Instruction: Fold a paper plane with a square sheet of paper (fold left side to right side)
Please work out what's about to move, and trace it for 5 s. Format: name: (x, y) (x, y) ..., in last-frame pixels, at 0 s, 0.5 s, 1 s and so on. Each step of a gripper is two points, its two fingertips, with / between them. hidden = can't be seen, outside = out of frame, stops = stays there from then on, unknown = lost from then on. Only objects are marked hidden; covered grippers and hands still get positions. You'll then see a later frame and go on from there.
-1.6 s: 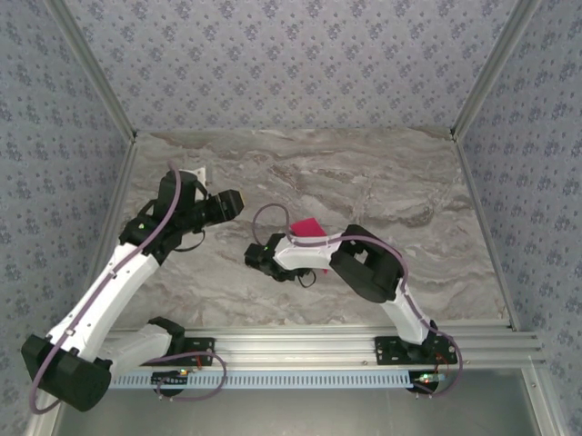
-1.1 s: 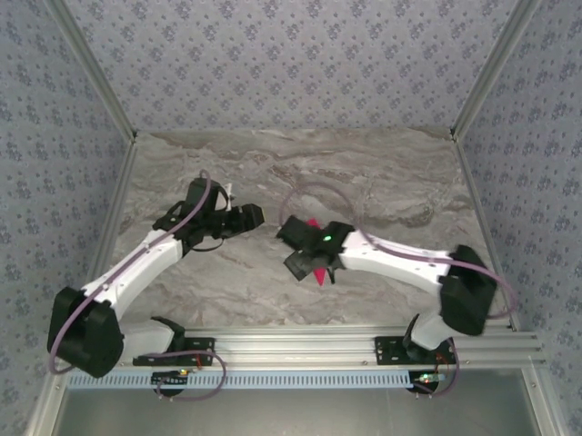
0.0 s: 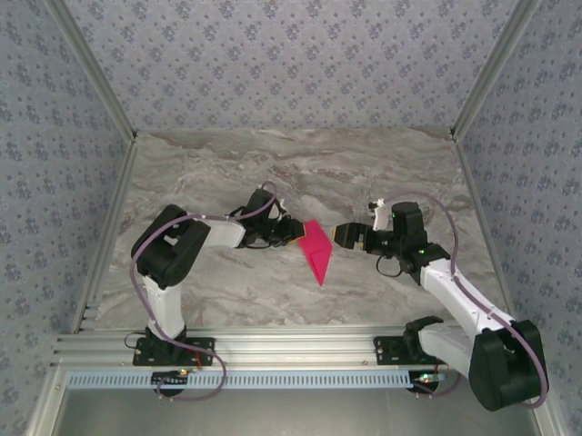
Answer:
pink folded paper: (315, 247) (313, 245) (312, 244) (313, 248) (315, 252) (315, 252) (316, 253) (316, 253) (316, 253) (325, 251) (335, 245)
robot's left gripper: (302, 236)/(305, 234) (301, 228)/(301, 228) (304, 229)/(304, 229) (290, 236)/(299, 233) (292, 243)/(305, 247) (306, 268)/(323, 277) (310, 269)/(325, 278) (315, 273)/(324, 278) (318, 275)/(321, 277) (323, 269)/(323, 269) (334, 262)/(334, 262)
robot's right gripper: (332, 234)/(352, 238) (324, 238)/(334, 242) (319, 234)/(322, 235) (322, 241)/(322, 242) (326, 243)/(326, 243) (325, 245)/(325, 245) (326, 246)/(326, 246) (327, 246)/(327, 246) (326, 245)/(328, 247) (336, 221)/(352, 229) (347, 242)/(361, 250)

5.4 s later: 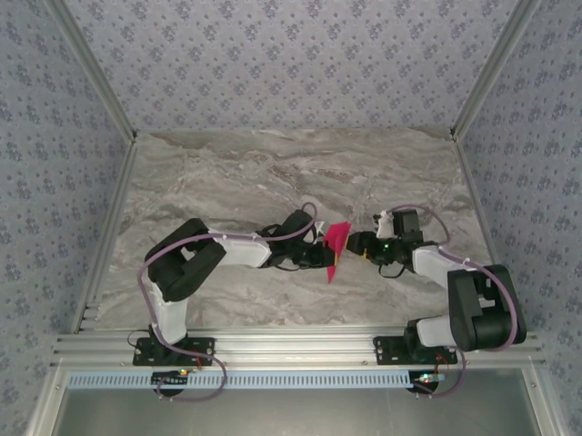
robot's left gripper: (335, 262)/(335, 262) (336, 262)/(336, 262) (336, 261)/(336, 261) (333, 261)/(336, 260) (323, 249)/(330, 246) (325, 241)/(332, 237) (327, 242)/(333, 239) (331, 239)/(332, 239) (330, 239)/(330, 239) stops
robot's right gripper: (344, 245)/(355, 251) (341, 240)/(350, 246) (335, 238)/(342, 243) (334, 237)/(341, 242) (334, 237)/(341, 242) (334, 237)/(341, 242) (334, 238)/(341, 243) (334, 238)/(341, 243) (336, 227)/(347, 237) (330, 210)/(342, 221) (325, 216)/(338, 227)

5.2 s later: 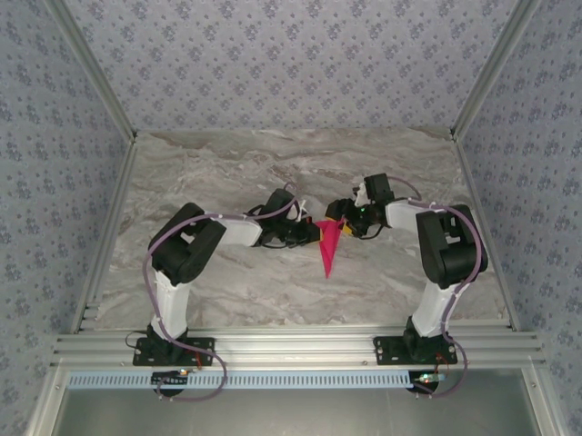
robot's right gripper: (324, 217)/(338, 228) (324, 218)/(337, 228) (323, 219)/(337, 228) (323, 219)/(337, 228) (322, 219)/(337, 228) (322, 220)/(337, 228) (322, 219)/(337, 228) (320, 219)/(335, 228) (324, 216)/(339, 225) (331, 227)/(339, 231) (332, 229)/(335, 231)

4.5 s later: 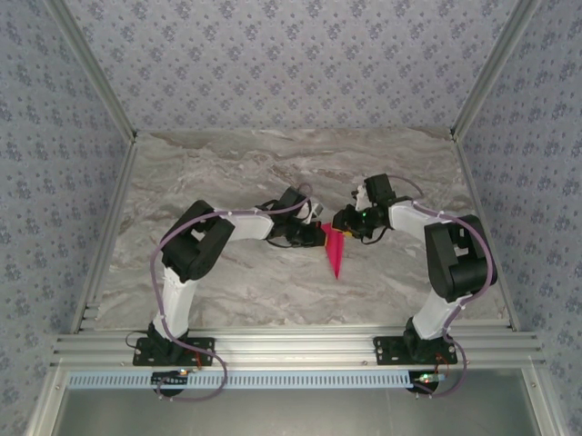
robot's left gripper: (325, 244)/(325, 244) (325, 243)/(325, 243) (328, 243)/(328, 243) (330, 243)/(330, 243) (329, 243)/(332, 243) (320, 241)/(325, 240) (342, 260)/(347, 259) (339, 266)/(344, 265) (336, 268)/(342, 268) (335, 269)/(338, 269) (336, 269)/(336, 269)
robot's right gripper: (332, 227)/(338, 231) (332, 229)/(335, 231) (333, 234)/(337, 235) (336, 235)/(339, 237) (339, 240)/(343, 241) stops

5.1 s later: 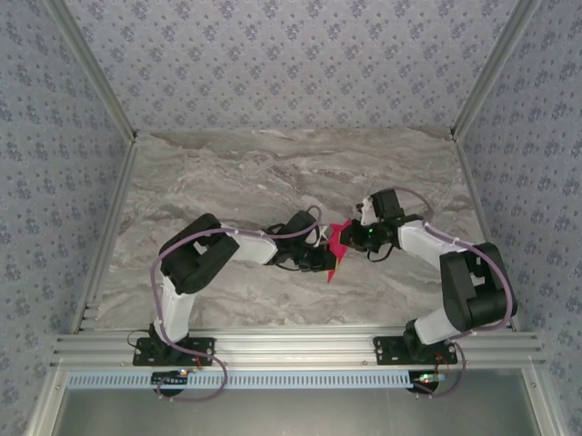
pink folded paper: (338, 246) (337, 246) (338, 246) (341, 246) (345, 241) (350, 236) (348, 235) (348, 236) (347, 236) (344, 238) (333, 236)
robot's left gripper: (336, 269)/(336, 269) (336, 269)/(336, 269) (336, 269)/(337, 269) (336, 269)/(336, 269) (336, 269)/(336, 269) (336, 269)/(337, 269) (341, 255)/(342, 255) (349, 260)/(350, 260) (345, 262)/(346, 262) (331, 269)/(331, 269) (311, 265)/(312, 264)
robot's right gripper: (338, 242)/(341, 243) (333, 245)/(335, 246) (339, 248)/(341, 249) (343, 246)/(345, 247) (350, 242)/(352, 243) (357, 232)/(360, 233) (353, 233)/(355, 234) (353, 234)/(355, 234) (353, 235)/(354, 236) (351, 238)/(353, 239) (339, 235)/(341, 236)

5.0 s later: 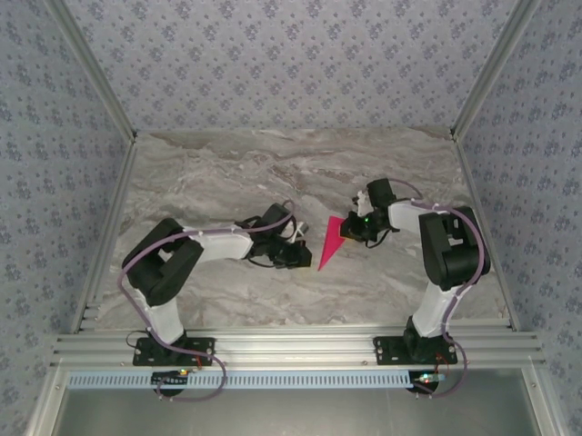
robot's left gripper: (310, 266)/(311, 266) (327, 259)/(330, 259) (323, 258)/(324, 258) stops
robot's right gripper: (340, 235)/(342, 236) (335, 235)/(336, 236) (334, 236)/(336, 236) (334, 236)/(336, 236) (335, 232)/(337, 232) (328, 243)/(329, 244) (333, 239)/(335, 240) (338, 236)/(339, 236) (343, 230)/(344, 230) (354, 217)/(355, 218) (357, 209)/(360, 211)

